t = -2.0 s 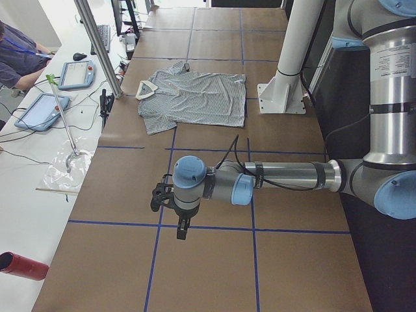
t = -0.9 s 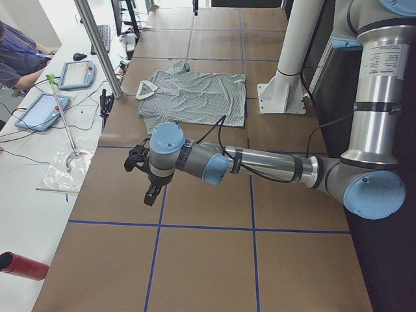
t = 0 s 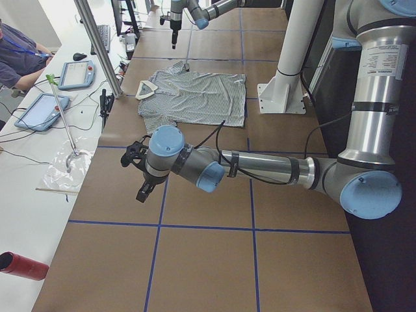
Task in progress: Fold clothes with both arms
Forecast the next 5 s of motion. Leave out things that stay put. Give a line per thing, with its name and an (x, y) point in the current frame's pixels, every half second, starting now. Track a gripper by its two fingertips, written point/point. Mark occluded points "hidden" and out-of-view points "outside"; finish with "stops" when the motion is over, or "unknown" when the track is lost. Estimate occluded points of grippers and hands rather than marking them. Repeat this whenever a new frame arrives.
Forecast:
robot's left gripper: (144, 197)/(157, 178) (145, 194)/(158, 174) (146, 192)/(159, 172) (147, 191)/(160, 171) (148, 190)/(161, 170) (150, 187)/(163, 167) (150, 185)/(163, 165) (150, 185)/(163, 165) (150, 186)/(163, 165) (149, 182)/(160, 162) (142, 156)/(152, 137)
robot's right gripper: (175, 50)/(176, 44) (180, 62)/(181, 56) (181, 64)/(182, 58) (181, 64)/(182, 60) (181, 64)/(181, 62) (181, 63)/(181, 63) (177, 60)/(177, 60) (174, 66)/(174, 66) (167, 76)/(167, 76) (165, 78)/(167, 75) (168, 76)/(171, 71)

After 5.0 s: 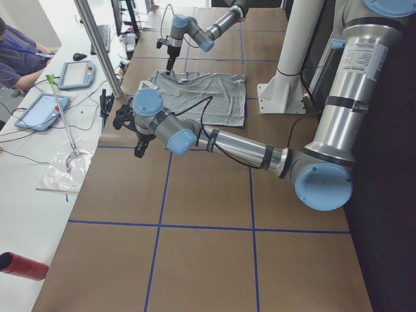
robot's left gripper: (142, 155)/(151, 136) (143, 140)/(150, 122) (144, 138)/(151, 120) (146, 129)/(152, 112) (147, 118)/(152, 102) (139, 121)/(143, 106) (135, 127)/(138, 113) (132, 128)/(136, 114) (143, 130)/(145, 118) (146, 133)/(148, 122) (148, 135)/(149, 125)
robot's right gripper: (168, 76)/(171, 70) (171, 73)/(173, 67) (169, 72)/(172, 66) (166, 66)/(170, 60) (167, 62)/(173, 57) (173, 58)/(179, 55) stops

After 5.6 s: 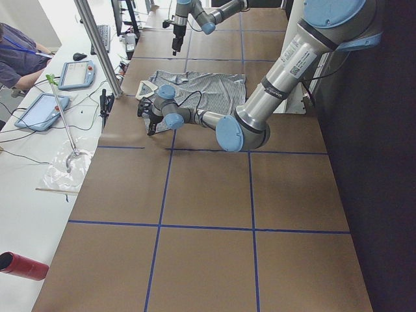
robot's left gripper: (150, 135)/(151, 127) (150, 132)/(150, 129) (151, 113)/(151, 112) (156, 95)/(156, 95) (154, 94)/(153, 88) (161, 92)/(160, 79) (176, 102)/(178, 88) (180, 104)/(182, 91) stops
robot's right gripper: (175, 57)/(179, 53) (175, 57)/(179, 53) (175, 57)/(179, 53) (175, 56)/(179, 53) (175, 56)/(179, 53) (180, 59)/(183, 55) (209, 63)/(212, 59) (234, 72)/(238, 67) (238, 77)/(242, 71) (239, 77)/(243, 72) (243, 79)/(247, 73)

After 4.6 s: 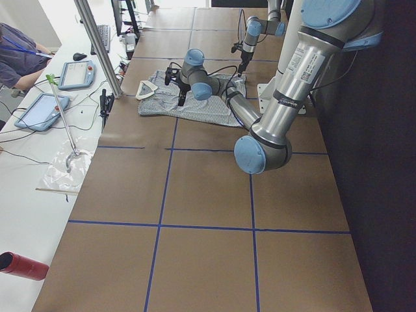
robot's left gripper: (179, 106)/(182, 92) (179, 106)/(182, 92) (179, 106)/(182, 93) (179, 107)/(181, 93) (182, 109)/(183, 95) (210, 117)/(206, 103) (231, 124)/(225, 112) (237, 127)/(232, 117) (240, 128)/(234, 119) (242, 129)/(237, 120) (243, 127)/(240, 123)

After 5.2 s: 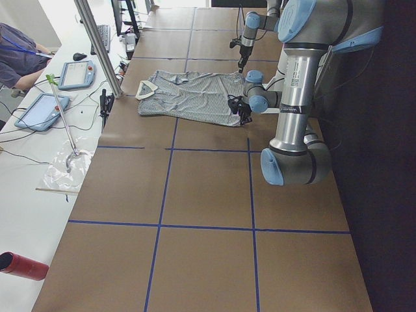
robot's left gripper: (242, 125)/(241, 124) (242, 116)/(242, 116) (260, 104)/(260, 104) (272, 96)/(272, 96) (247, 102)/(247, 102) (221, 108)/(221, 108) (199, 108)/(199, 107) (178, 121)/(178, 120) (169, 121)/(169, 121) (167, 118)/(167, 118) (168, 122)/(166, 111)
robot's right gripper: (241, 73)/(241, 73) (241, 71)/(241, 71) (248, 63)/(248, 63) (253, 55)/(253, 55) (238, 58)/(238, 58) (211, 58)/(211, 58) (190, 61)/(190, 61) (175, 68)/(175, 68) (171, 70)/(171, 70) stops

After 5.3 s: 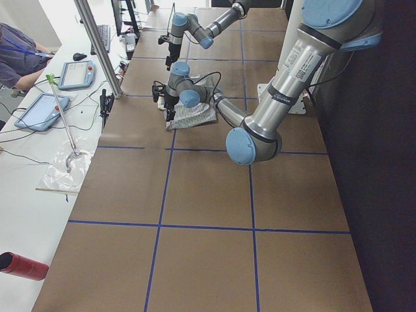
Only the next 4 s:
striped polo shirt: (189, 101) (189, 101) (189, 101) (189, 101) (192, 100) (202, 93) (212, 86) (218, 82) (218, 82)
robot's left gripper: (168, 121)/(166, 109) (169, 114)/(167, 101) (170, 110)/(168, 97) (170, 110)/(168, 96) (170, 110)/(168, 97) (170, 109)/(168, 96) (171, 107)/(170, 94) (190, 103)/(187, 89) (228, 104)/(220, 94)
robot's right gripper: (170, 71)/(175, 66) (191, 74)/(196, 69) (205, 75)/(209, 70) (208, 77)/(211, 72) (210, 77)/(210, 76) (219, 67)/(219, 67) (242, 57)/(242, 57) (240, 54)/(241, 52) (218, 46)/(222, 44)

